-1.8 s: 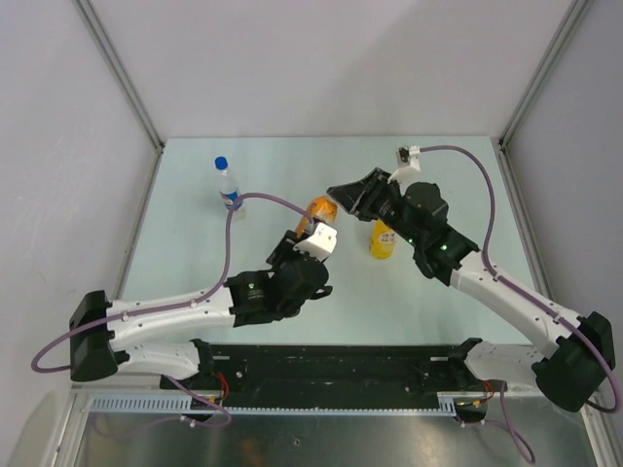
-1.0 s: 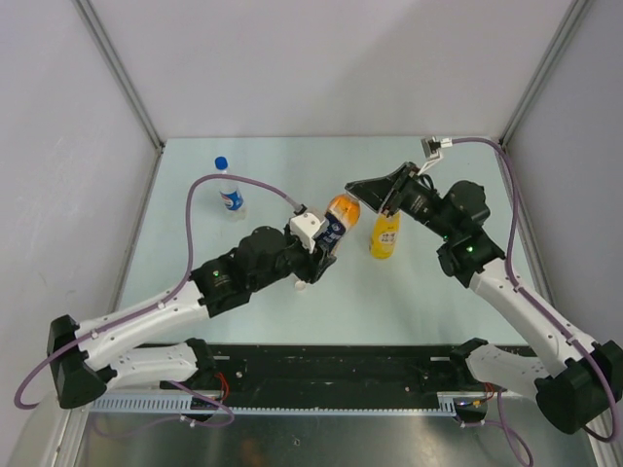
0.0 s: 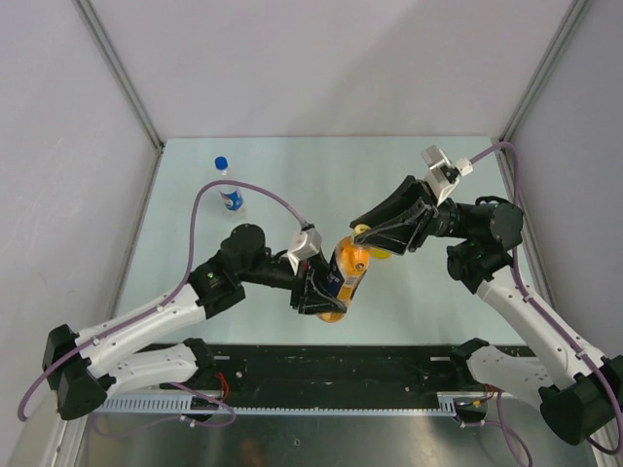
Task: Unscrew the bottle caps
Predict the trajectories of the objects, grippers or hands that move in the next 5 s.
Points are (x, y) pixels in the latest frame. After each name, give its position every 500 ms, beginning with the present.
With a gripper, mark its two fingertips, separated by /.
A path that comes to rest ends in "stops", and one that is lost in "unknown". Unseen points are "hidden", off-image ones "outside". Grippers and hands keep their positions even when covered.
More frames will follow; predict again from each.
orange drink bottle with dark label: (345, 277) (343, 279) (339, 274) (342, 253) (341, 233) (338, 225) (338, 222) (337, 221) (342, 225) (349, 243) (357, 267)
yellow bottle cap: (362, 233) (360, 236) (352, 234) (356, 212) (355, 192) hidden hidden hidden hidden (371, 206) (374, 225)
robot's left gripper: (349, 291)/(347, 309) (347, 296)/(344, 315) (348, 287)/(345, 308) (348, 274)/(350, 292) (331, 249)/(344, 261) (315, 242)/(332, 253) (312, 239)/(329, 248) (310, 240)/(327, 249) (318, 244)/(334, 255) (333, 253)/(348, 267) (356, 279)/(363, 297)
robot's right gripper: (355, 234)/(352, 223) (357, 244)/(352, 232) (378, 248)/(366, 210) (382, 219)/(382, 189) (374, 188)/(386, 180) (342, 189)/(363, 187) (348, 188)/(364, 189) (351, 187)/(357, 188) (359, 190)/(364, 190) (363, 198)/(366, 194) (366, 226)/(366, 218)

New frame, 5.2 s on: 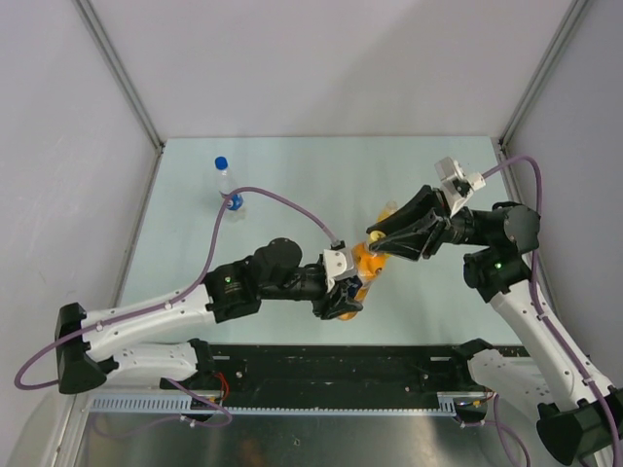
orange drink bottle with dark label: (361, 278) (358, 284) (353, 276) (347, 269) (345, 254) (343, 236) (331, 226) (332, 224) (336, 229) (350, 249) (354, 273)
yellow bottle cap: (376, 238) (377, 247) (369, 242) (359, 236) (357, 222) (358, 206) hidden hidden hidden (370, 214) (377, 241)
robot's left gripper: (359, 288)/(363, 307) (356, 292)/(359, 312) (353, 280)/(357, 301) (348, 275)/(354, 295) (343, 263)/(352, 280) (333, 249)/(348, 262) (316, 240)/(333, 250) (316, 239)/(332, 249) (320, 241)/(337, 252) (340, 259)/(352, 275) (350, 283)/(356, 303)
robot's right gripper: (369, 240)/(368, 230) (371, 250)/(368, 240) (373, 263)/(365, 225) (377, 256)/(372, 216) (390, 216)/(400, 186) (347, 192)/(372, 183) (344, 191)/(368, 187) (347, 192)/(355, 191) (350, 193)/(358, 191) (365, 213)/(369, 206) (372, 248)/(372, 237)

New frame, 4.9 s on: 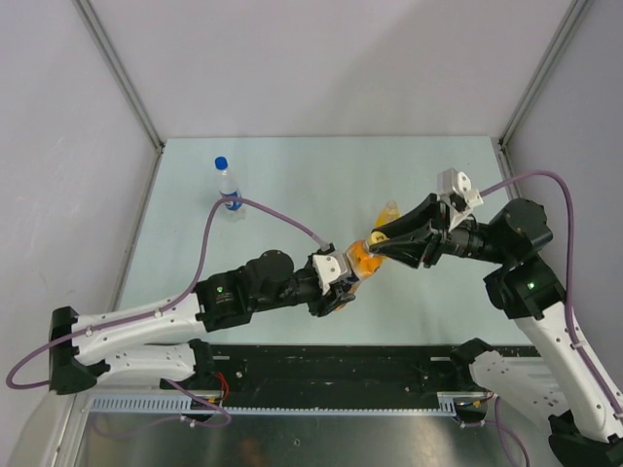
orange drink bottle with dark label: (354, 271) (352, 279) (347, 280) (338, 272) (338, 256) (336, 240) (337, 229) (338, 226) (338, 226) (343, 229) (353, 249)
yellow bottle cap: (378, 239) (375, 248) (367, 251) (354, 243) (354, 227) (356, 212) hidden hidden hidden hidden hidden
robot's left gripper: (348, 277)/(355, 296) (350, 291)/(354, 311) (344, 285)/(348, 306) (339, 276)/(344, 296) (333, 262)/(342, 281) (325, 253)/(337, 268) (312, 241)/(327, 253) (310, 241)/(325, 253) (311, 241)/(326, 253) (319, 245)/(334, 258) (339, 258)/(350, 274)
robot's right gripper: (371, 241)/(372, 230) (373, 258)/(372, 246) (371, 260)/(371, 231) (369, 234)/(379, 208) (380, 205)/(404, 186) (363, 201)/(386, 186) (352, 197)/(375, 190) (357, 194)/(372, 193) (356, 196)/(364, 195) (359, 198)/(367, 196) (373, 210)/(379, 204)

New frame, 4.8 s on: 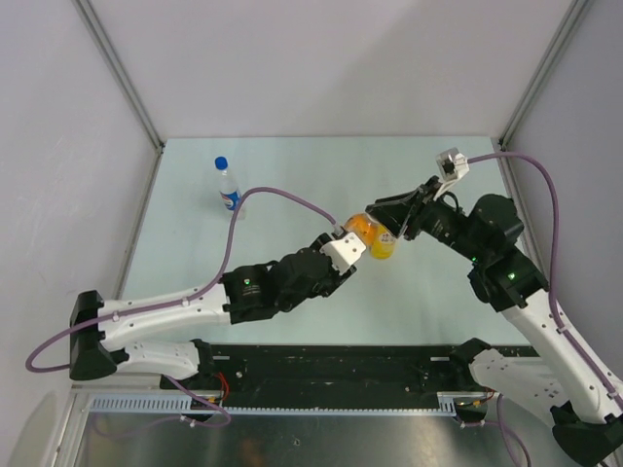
orange drink bottle with dark label: (351, 240) (357, 268) (361, 293) (361, 301) (359, 293) (358, 288) (355, 282) (347, 267) (346, 260) stops
yellow bottle cap: hidden hidden (388, 268) (390, 276) (391, 270) (390, 261) (383, 250) (350, 232) (294, 228) hidden hidden
robot's left gripper: (333, 254)/(346, 269) (351, 273)/(358, 292) (358, 302)/(357, 324) (358, 306)/(355, 328) (356, 300)/(354, 322) (356, 292)/(355, 314) (352, 290)/(352, 311) (343, 272)/(347, 291) (342, 266)/(346, 285) (345, 270)/(348, 289) (344, 271)/(348, 289)
robot's right gripper: (369, 205)/(376, 200) (376, 231)/(379, 220) (382, 272)/(379, 256) (383, 278)/(380, 262) (385, 273)/(382, 257) (385, 262)/(384, 247) (383, 253)/(385, 224) (372, 235)/(382, 199) (364, 237)/(372, 203) (359, 235)/(362, 213) (359, 231)/(359, 223)

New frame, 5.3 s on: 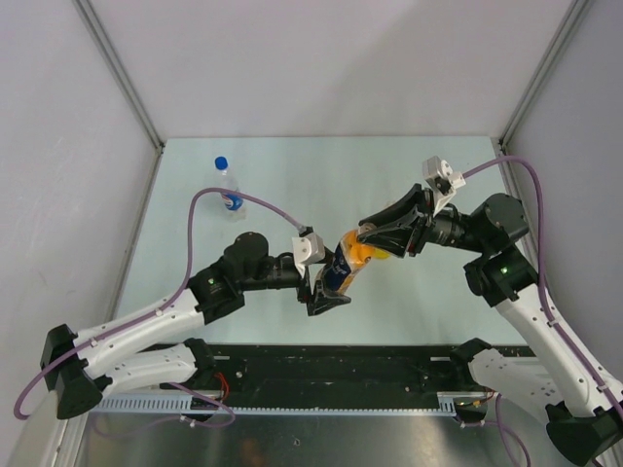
orange drink bottle with dark label: (347, 261) (350, 257) (363, 251) (387, 244) (409, 239) (412, 241) (410, 247) stops
robot's left gripper: (343, 261)/(351, 298) (338, 254)/(349, 291) (316, 239)/(336, 272) (315, 241)/(336, 273) (318, 242)/(338, 274) (318, 243)/(339, 274) (318, 243)/(339, 274) (305, 235)/(332, 259) (276, 225)/(307, 234) (248, 194)/(280, 195) (210, 155)/(245, 150)
robot's right gripper: (359, 232)/(360, 223) (359, 230)/(361, 221) (363, 217)/(369, 211) (401, 209)/(409, 208) (425, 206)/(434, 207) (424, 208)/(434, 209) (409, 210)/(437, 212) (403, 205)/(437, 206) (393, 206)/(425, 206) (385, 211)/(416, 209) (382, 208)/(413, 205)

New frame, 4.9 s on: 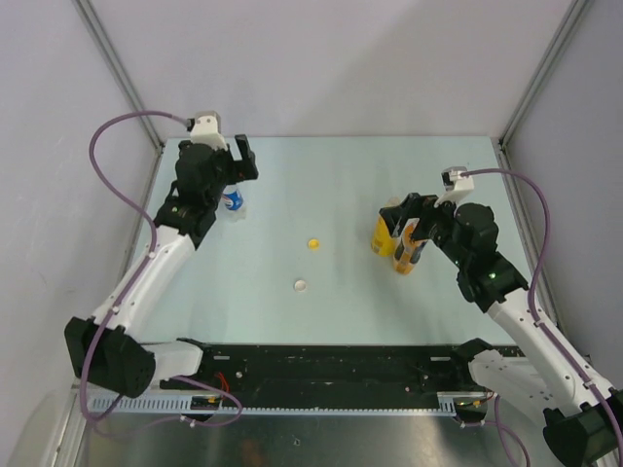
clear water bottle with blue cap: (230, 190) (230, 190) (234, 189) (267, 211) (300, 234) (330, 254) (335, 256) (344, 250) (359, 228) (374, 206) (376, 204)
robot's left gripper: (216, 157)/(252, 153) (208, 167)/(238, 162) (223, 169)/(237, 168) (239, 153)/(252, 156) (303, 208)/(309, 217) (334, 228)/(337, 239) (343, 229)/(344, 241) (333, 207)/(341, 238) (298, 186)/(319, 218) (329, 205)/(341, 235) (377, 221)/(377, 254)
robot's right gripper: (383, 209)/(413, 206) (380, 207)/(410, 204) (380, 208)/(410, 205) (368, 214)/(394, 204) (341, 244)/(350, 223) (331, 268)/(331, 244) (327, 266)/(326, 253) (326, 263)/(326, 254) (338, 228)/(342, 221) (360, 205)/(365, 198) (362, 203)/(367, 196)

